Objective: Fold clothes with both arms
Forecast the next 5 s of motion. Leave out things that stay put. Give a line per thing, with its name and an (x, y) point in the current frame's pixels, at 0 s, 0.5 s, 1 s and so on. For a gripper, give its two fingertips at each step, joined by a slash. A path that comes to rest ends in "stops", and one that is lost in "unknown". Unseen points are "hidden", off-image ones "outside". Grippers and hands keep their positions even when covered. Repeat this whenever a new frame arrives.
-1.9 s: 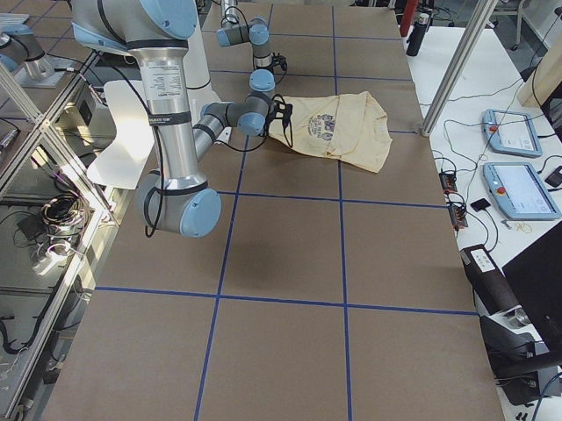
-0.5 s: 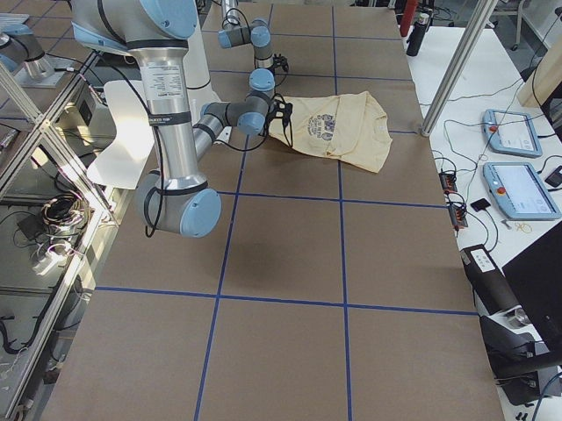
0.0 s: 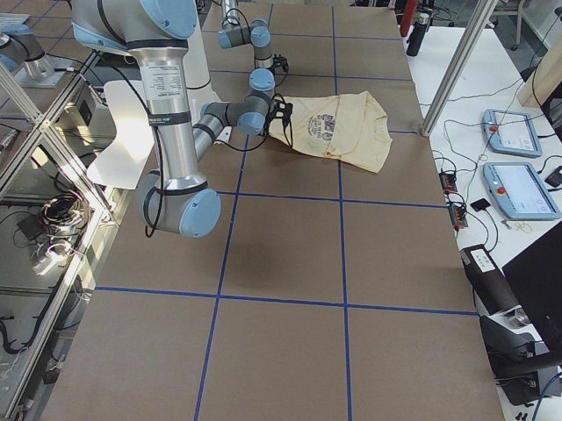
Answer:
pale yellow printed T-shirt: (335, 128) (335, 128) (335, 128) (330, 128) (323, 130) (320, 131) (322, 131) (330, 131) (333, 132) stops
robot's left gripper: (270, 95)/(273, 101) (271, 97)/(272, 101) (271, 98)/(272, 98) (270, 92)/(270, 92) (256, 85)/(256, 85) (251, 85)/(251, 85) (276, 75)/(276, 75) (306, 62)/(306, 62) (326, 72)/(326, 72) (332, 80)/(332, 80) (340, 80)/(340, 80)
robot's right gripper: (267, 133)/(266, 134) (266, 134)/(266, 135) (266, 135)/(266, 135) (263, 139)/(262, 140) (248, 144)/(247, 145) (249, 142)/(249, 143) (281, 135)/(281, 136) (308, 130)/(308, 130) (329, 130)/(329, 131) (342, 134)/(342, 134) (351, 139)/(350, 140)

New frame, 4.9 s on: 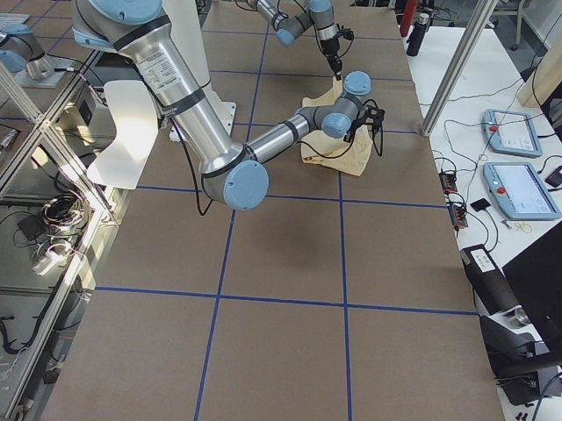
robot's left gripper: (339, 80)/(339, 80) (347, 77)/(347, 77) (347, 83)/(347, 83) (347, 89)/(347, 89) (347, 90)/(347, 90) (350, 89)/(350, 89) (352, 90)/(352, 90) (352, 90)/(353, 90) (347, 87)/(356, 90) (344, 81)/(354, 84) (341, 77)/(350, 79)
robot's right gripper: (350, 139)/(350, 139) (353, 141)/(353, 141) (355, 145)/(355, 146) (356, 148)/(356, 149) (357, 149)/(357, 149) (359, 150)/(359, 151) (361, 148)/(361, 149) (360, 144)/(360, 145) (363, 139)/(360, 149) (349, 134)/(343, 152) (324, 143)/(317, 160)

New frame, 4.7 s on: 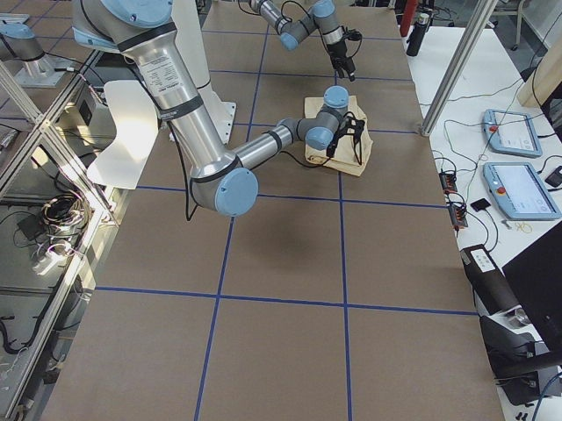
pale yellow printed T-shirt: (337, 135) (337, 135) (337, 135) (336, 135) (336, 135) (318, 131) (299, 127) (284, 125) stops
robot's left gripper: (343, 79)/(352, 82) (341, 76)/(350, 79) (341, 76)/(350, 79) (341, 76)/(350, 78) (341, 76)/(350, 78) (339, 73)/(348, 76) (335, 70)/(345, 73) (333, 71)/(342, 74) (320, 75)/(327, 78) (308, 82)/(314, 85) (306, 90)/(312, 94)
robot's right gripper: (340, 137)/(333, 155) (320, 145)/(314, 162) (318, 147)/(312, 163) (316, 154)/(313, 161) (309, 156)/(309, 157) (288, 139)/(287, 139) (256, 123)/(256, 124) (245, 112)/(242, 117) (270, 101)/(260, 117) (291, 98)/(281, 116) (297, 98)/(287, 116)

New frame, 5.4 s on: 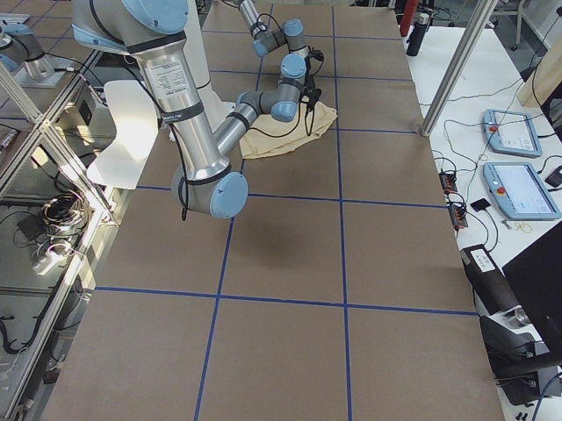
pale yellow printed T-shirt: (284, 125) (284, 125) (284, 125) (284, 125) (284, 125) (294, 125) (306, 124) (315, 123) (321, 122) (326, 121) (328, 120)
robot's left gripper: (306, 91)/(312, 96) (306, 93)/(312, 97) (306, 94)/(311, 98) (308, 98)/(308, 98) (311, 97)/(311, 97) (329, 100)/(330, 100) (347, 104)/(347, 104) (363, 104)/(363, 104) (369, 100)/(369, 100) (363, 87)/(367, 89) (344, 69)/(351, 71)
robot's right gripper: (298, 97)/(288, 115) (298, 98)/(288, 116) (299, 98)/(289, 116) (299, 98)/(289, 116) (301, 99)/(290, 117) (303, 100)/(293, 118) (305, 101)/(294, 119) (306, 103)/(295, 121) stops

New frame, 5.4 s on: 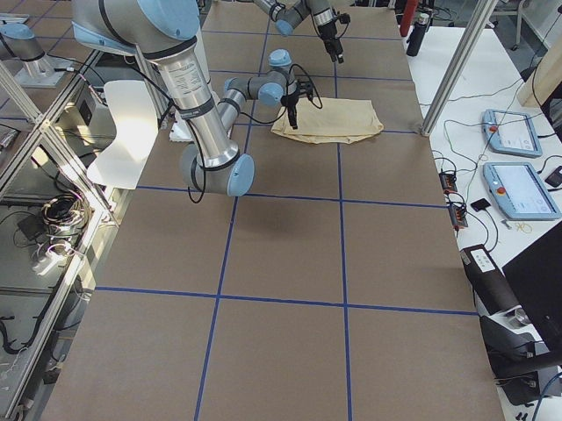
robot's right gripper: (295, 114)/(295, 128) (295, 123)/(298, 135) (292, 128)/(295, 139) (292, 128)/(295, 139) (294, 132)/(298, 143) (297, 140)/(301, 152) (306, 129)/(311, 141) (326, 122)/(332, 133) (337, 122)/(342, 133) (338, 129)/(344, 138) (339, 133)/(345, 142)

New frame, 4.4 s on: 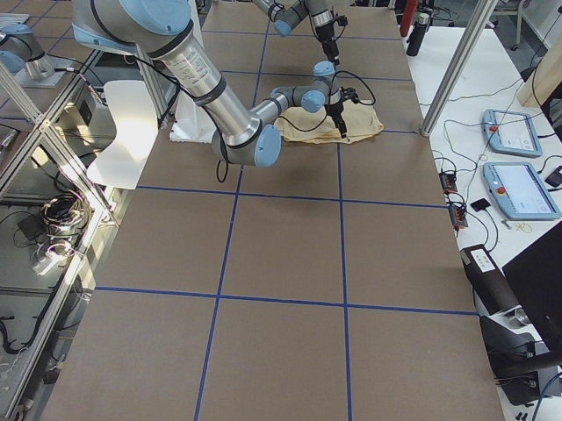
robot's right gripper: (338, 127)/(344, 137) (338, 132)/(344, 141) (345, 140)/(351, 149) (350, 151)/(358, 161) (359, 135)/(367, 145) (366, 124)/(374, 133) (365, 127)/(374, 135) (363, 132)/(373, 140) (368, 139)/(377, 146) (384, 149)/(393, 157) (383, 138)/(392, 150)

